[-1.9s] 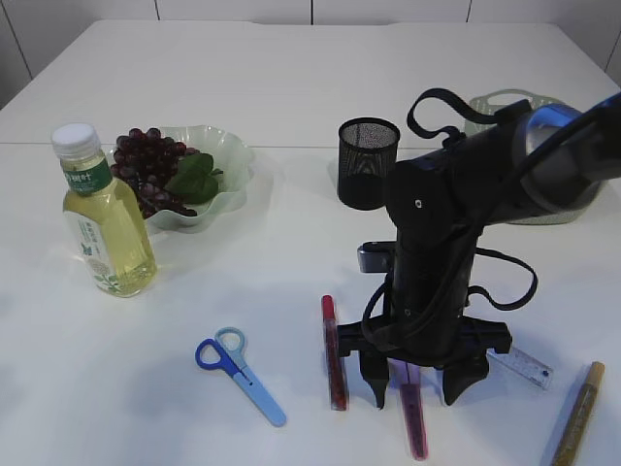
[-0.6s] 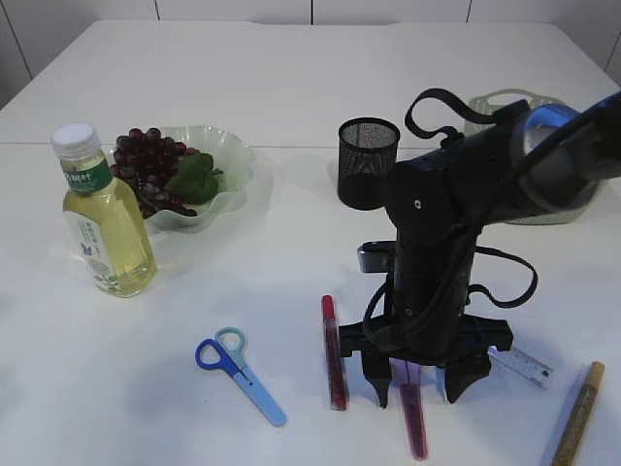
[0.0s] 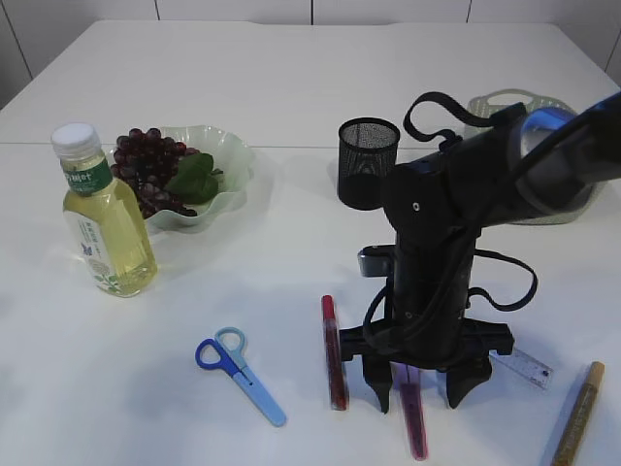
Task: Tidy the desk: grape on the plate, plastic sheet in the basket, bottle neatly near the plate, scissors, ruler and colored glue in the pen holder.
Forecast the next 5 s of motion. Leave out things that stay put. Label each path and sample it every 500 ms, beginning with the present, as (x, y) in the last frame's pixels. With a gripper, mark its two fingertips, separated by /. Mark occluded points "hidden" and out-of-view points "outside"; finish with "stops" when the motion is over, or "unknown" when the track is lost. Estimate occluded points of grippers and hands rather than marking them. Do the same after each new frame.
robot's right gripper: (384, 407)/(445, 402) (381, 405)/(441, 401) (384, 402)/(432, 399) (387, 402)/(429, 399) (387, 399)/(429, 396) (382, 396)/(424, 394) (383, 398)/(425, 396) (390, 404)/(420, 402) (398, 403)/(419, 400) (400, 404)/(420, 396) (400, 403)/(418, 395)

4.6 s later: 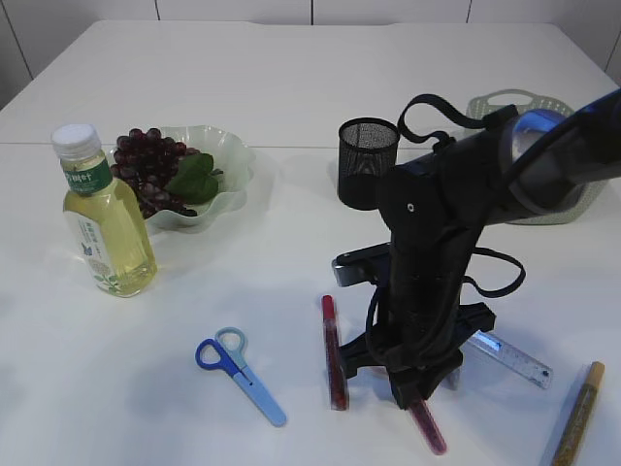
pink scissors: (411, 400) (413, 405) (415, 410) (416, 413) (411, 410) (404, 396) (387, 327) (369, 227) (361, 133) (363, 53) (353, 44)
robot's right gripper: (401, 404)/(420, 396) (400, 403)/(418, 395) (402, 413)/(421, 404) (404, 419)/(423, 410) (400, 419)/(419, 410) (392, 402)/(411, 395) (373, 338)/(392, 331) (361, 236)/(378, 227) (360, 152)/(377, 145) (356, 67)/(373, 61) (345, 58)/(361, 54)

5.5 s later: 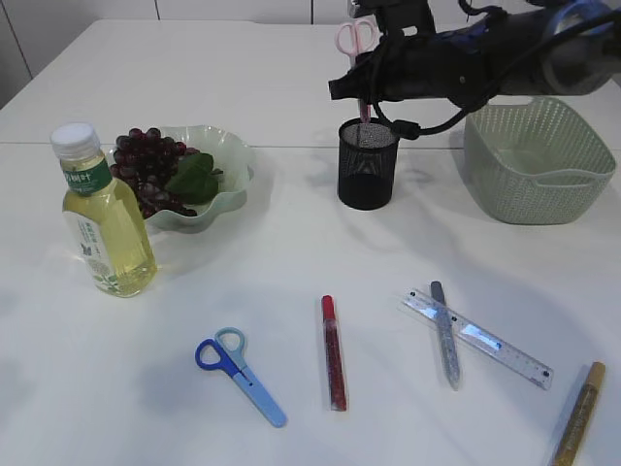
pink scissors: (359, 74) (360, 90) (361, 105) (364, 137) (365, 156) (365, 156) (365, 156) (365, 156) (365, 156) hidden hidden
robot's right gripper: (352, 79)/(366, 74) (351, 100)/(364, 95) (355, 109)/(369, 105) (353, 113)/(374, 106) (367, 118)/(392, 114) (390, 145)/(413, 141) (334, 156)/(356, 154) (230, 241)/(256, 231) (208, 316)/(239, 302) (220, 375)/(248, 356) (215, 361)/(242, 341)

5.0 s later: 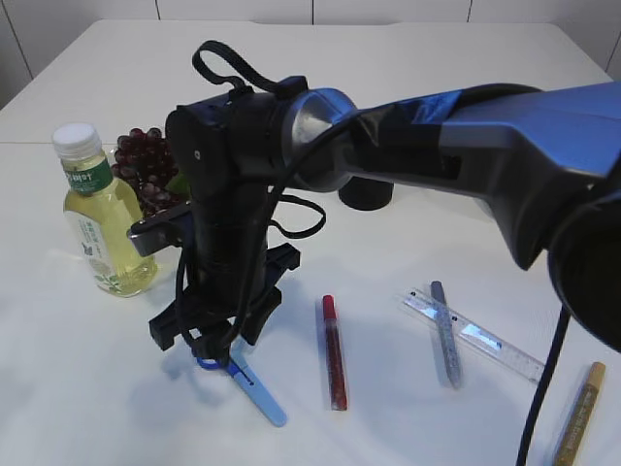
blue scissors: (241, 375) (241, 375) (241, 375) (241, 375) (241, 375) (241, 375) (240, 375) (238, 375) (237, 365) (247, 334) (276, 286)
robot's right gripper: (217, 362)/(244, 341) (215, 370)/(241, 348) (221, 386)/(247, 364) (225, 389)/(251, 368) (225, 390)/(251, 369) (225, 391)/(251, 370) (230, 386)/(247, 372) (230, 386)/(245, 373) (225, 375)/(240, 363) (231, 354)/(246, 341) (259, 299)/(273, 287)

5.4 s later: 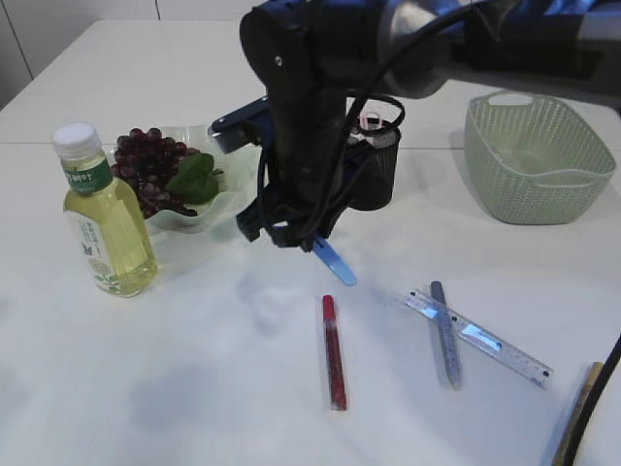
blue scissors: (310, 238) (336, 199) (355, 154) (351, 87) (349, 67) (349, 73) (346, 88) (354, 95) (360, 108) (362, 117) (361, 127)
robot's right gripper: (301, 244)/(315, 234) (341, 201)/(354, 193) (344, 151)/(358, 144) (346, 93)/(360, 87) (347, 40)/(361, 34) (342, 62)/(354, 57) (340, 91)/(352, 86) (348, 87)/(360, 83) (351, 108)/(363, 104) stops

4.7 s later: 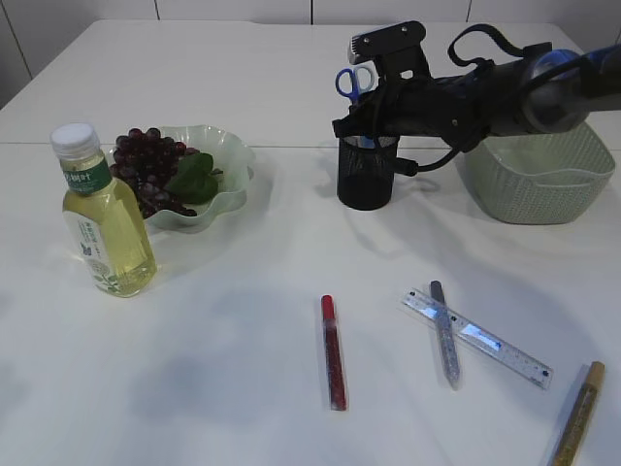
blue scissors: (362, 118) (361, 132) (367, 154) stops
robot's right gripper: (353, 112)/(365, 108) (353, 114)/(367, 109) (359, 119)/(378, 112) (407, 119)/(429, 114) (417, 178)/(440, 172) (456, 257)/(489, 233) (536, 316)/(554, 279) (490, 341)/(502, 316) (468, 344)/(495, 308) (476, 351)/(495, 314) (486, 332)/(500, 300)

